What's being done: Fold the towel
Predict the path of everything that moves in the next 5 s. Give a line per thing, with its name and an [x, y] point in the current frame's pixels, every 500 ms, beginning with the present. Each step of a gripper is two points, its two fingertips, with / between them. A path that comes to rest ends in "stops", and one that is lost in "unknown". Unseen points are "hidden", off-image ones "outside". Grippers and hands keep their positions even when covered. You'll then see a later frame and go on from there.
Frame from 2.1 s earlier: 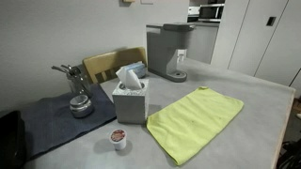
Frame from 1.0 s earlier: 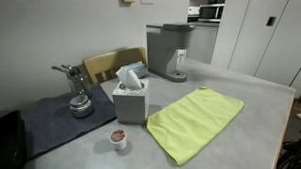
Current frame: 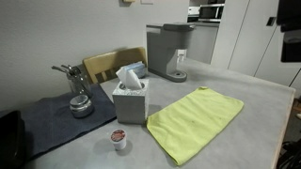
gripper: outside/[292, 61] [299, 56]/[288, 59] [236, 75]/[216, 78] [206, 91]/[188, 95] [203, 92]/[185, 97] [185, 106]/[166, 117] [173, 112]/[154, 126] [171, 127]/[153, 142] [170, 128]/[152, 144] [173, 132]/[156, 148] [176, 132]/[160, 148]

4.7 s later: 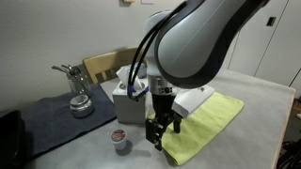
yellow-green towel: [193, 123] [193, 123] [193, 123] [193, 123] [193, 123] [192, 125] [191, 126] [188, 130] [187, 134] [190, 134] [197, 130]
silver tissue box: [131, 100] [131, 100] [131, 100] [131, 100] [131, 100] [130, 100] [130, 100] [130, 100] [133, 100] [141, 99] [145, 98]
gripper: [176, 132]/[159, 148] [175, 132]/[159, 149] [171, 133]/[155, 150] [170, 138]/[152, 156] [170, 140]/[154, 155] [163, 143]/[157, 148] [161, 146]/[160, 146] [158, 151]/[158, 152] [161, 159]/[160, 159] [172, 156]/[172, 156] [182, 145]/[182, 145]

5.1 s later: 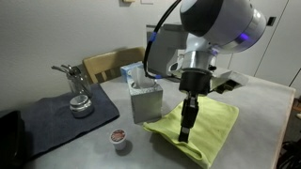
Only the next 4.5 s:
yellow-green towel: [198, 130] [202, 125] [207, 123] [205, 116] [204, 113] [204, 114] [207, 113] stops
gripper: [183, 142]/[183, 142] [201, 125]/[202, 125] [218, 113]/[218, 114] [216, 98]/[216, 99] [209, 95]/[209, 95] [212, 98]/[212, 98] [217, 96]/[217, 96] [219, 91]/[215, 96] [232, 86]/[224, 95] [235, 85]/[227, 94]

